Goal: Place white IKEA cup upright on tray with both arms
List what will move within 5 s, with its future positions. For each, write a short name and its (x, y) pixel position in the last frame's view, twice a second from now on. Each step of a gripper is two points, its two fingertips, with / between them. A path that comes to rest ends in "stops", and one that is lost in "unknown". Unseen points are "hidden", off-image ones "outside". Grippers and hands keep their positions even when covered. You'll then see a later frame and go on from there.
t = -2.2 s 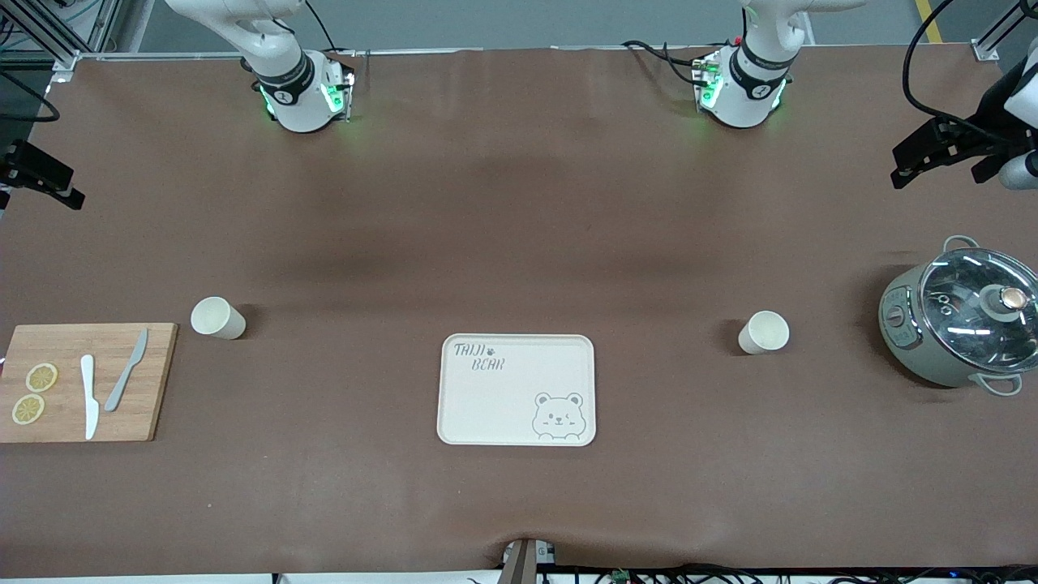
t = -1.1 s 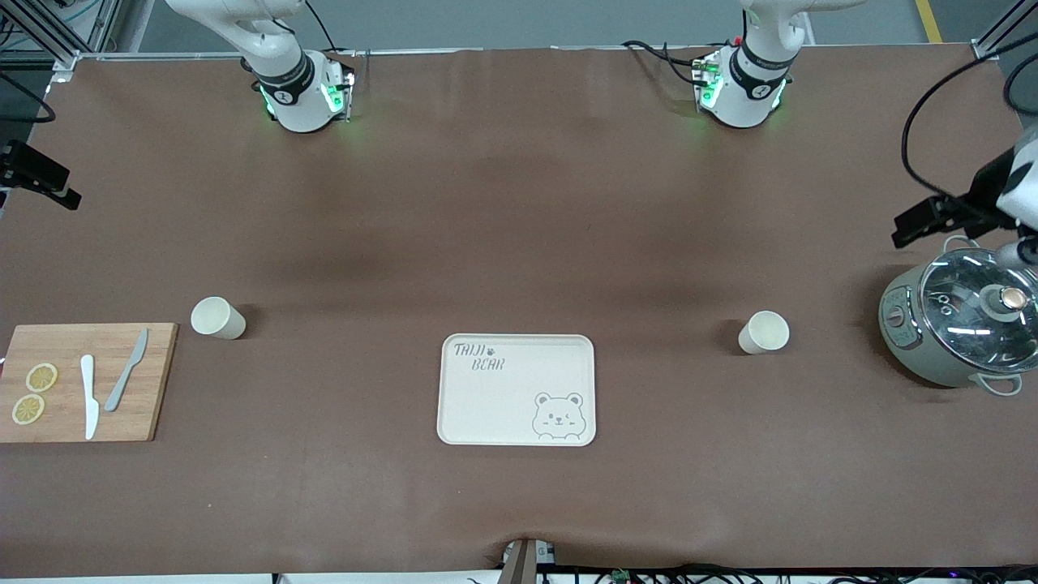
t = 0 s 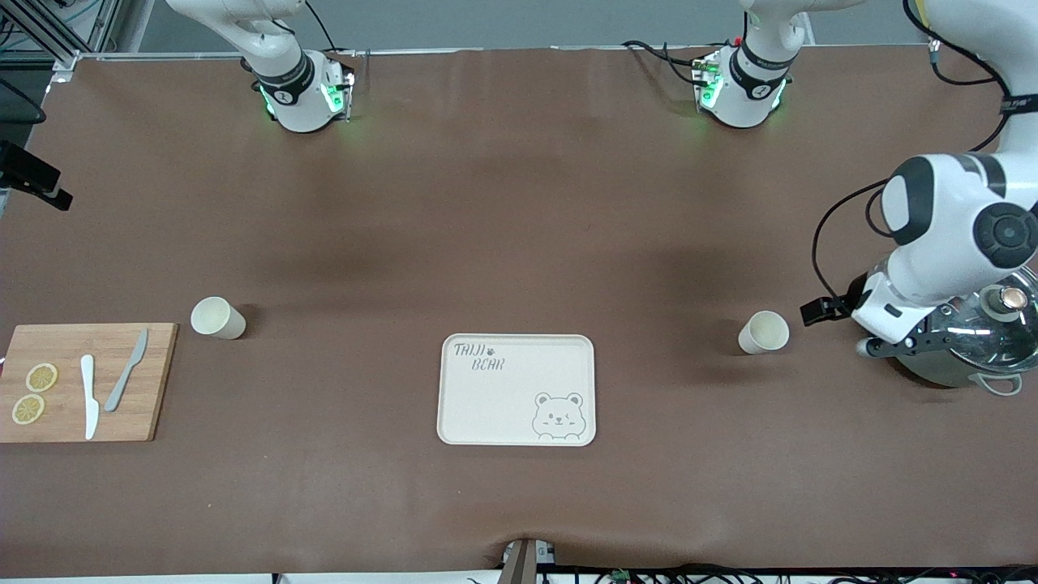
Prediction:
white cup: (764, 333) (764, 333) (764, 333) (760, 332) (756, 335) (752, 341) (742, 347) (722, 355) (701, 364) (664, 367) (616, 368)
robot's left gripper: (807, 321)/(856, 316) (783, 322)/(825, 317) (769, 330)/(807, 326) (763, 333)/(779, 331) (767, 337)/(769, 337) (766, 344)/(768, 344) (759, 351)/(761, 351) (743, 362)/(744, 362) (724, 371)/(726, 371) (677, 374)/(678, 374) (620, 370)/(621, 370)
robot's right gripper: outside/(68, 205) outside/(68, 205) outside/(68, 205) (4, 208)/(73, 210) (7, 211)/(76, 212) (4, 214)/(73, 215) (6, 217)/(75, 219) (9, 223)/(78, 224) (15, 227)/(83, 228) (45, 249)/(108, 250) (80, 275)/(127, 282)

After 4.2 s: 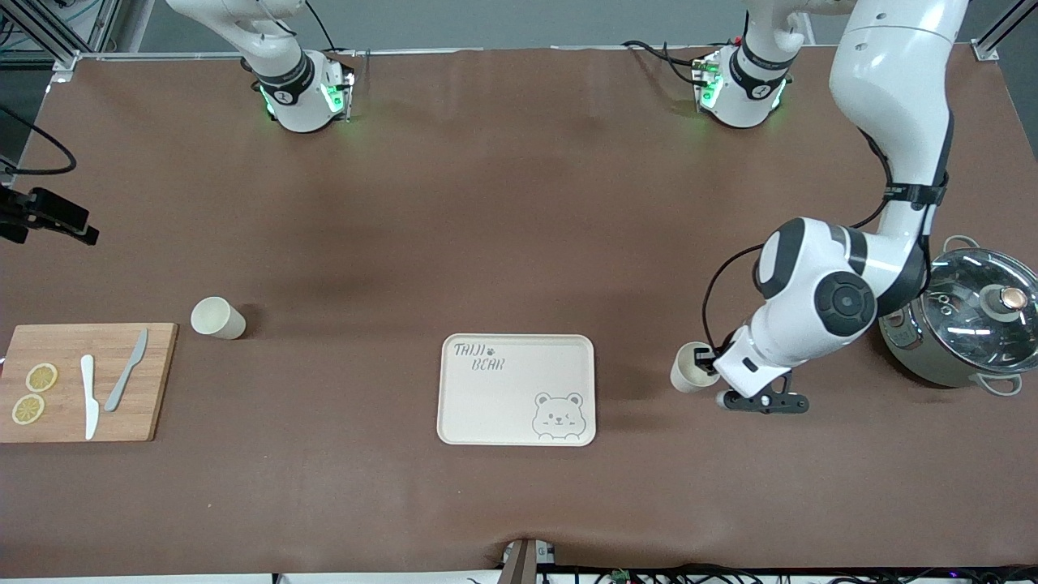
white cup: (694, 367) (646, 367) (599, 368) (567, 367) stops
white cup: (217, 318) (217, 318) (217, 318) (217, 318) (217, 318) (217, 318) (217, 318) (217, 318) (221, 317) (257, 320) (338, 329)
robot's left gripper: (710, 371)/(711, 371) (655, 375)/(657, 375) (602, 370)/(603, 370) (581, 370)/(582, 370) (564, 371)/(589, 368) (559, 382)/(604, 376) (592, 382)/(640, 373) (634, 367)/(685, 357) (727, 346)/(785, 338) (815, 308)/(878, 305) (878, 266)/(947, 267)
robot's right gripper: (27, 237)/(93, 238) (63, 261)/(122, 263) (84, 280)/(128, 289) (90, 297)/(132, 305) (129, 321)/(171, 325) (147, 315)/(186, 318) (167, 306)/(202, 308) (185, 308)/(205, 310) (202, 309)/(203, 309) (230, 310)/(231, 310) (320, 318)/(320, 319)

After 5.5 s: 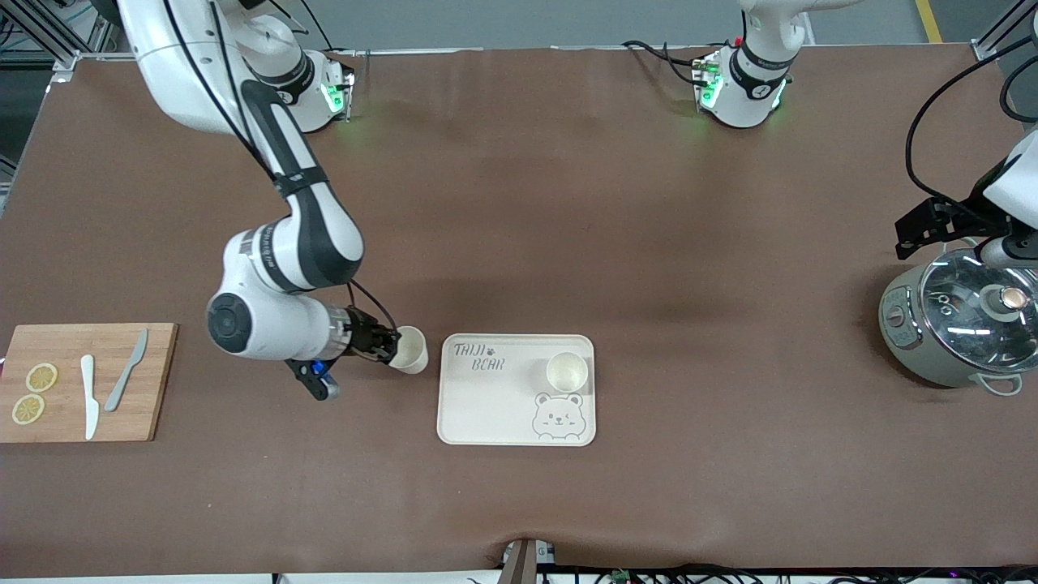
white cup: (407, 349) (457, 354) (467, 357) stops
robot's left gripper: (902, 255)/(974, 257) (898, 246)/(969, 249) (892, 241)/(962, 241) (874, 238)/(942, 236) (875, 238)/(943, 236) (877, 238)/(945, 236) (877, 238)/(945, 236) (873, 238)/(941, 236) (874, 238)/(943, 237) (869, 239)/(937, 238) (858, 225)/(926, 225)
robot's right gripper: (398, 336)/(398, 337) (449, 342)/(450, 343) (462, 341)/(465, 346) (448, 335)/(469, 365) (413, 334)/(437, 371) (312, 324)/(345, 362) (165, 266)/(201, 302) (42, 227)/(96, 240) (30, 207)/(100, 206) (23, 210)/(95, 208) (19, 208)/(90, 208)

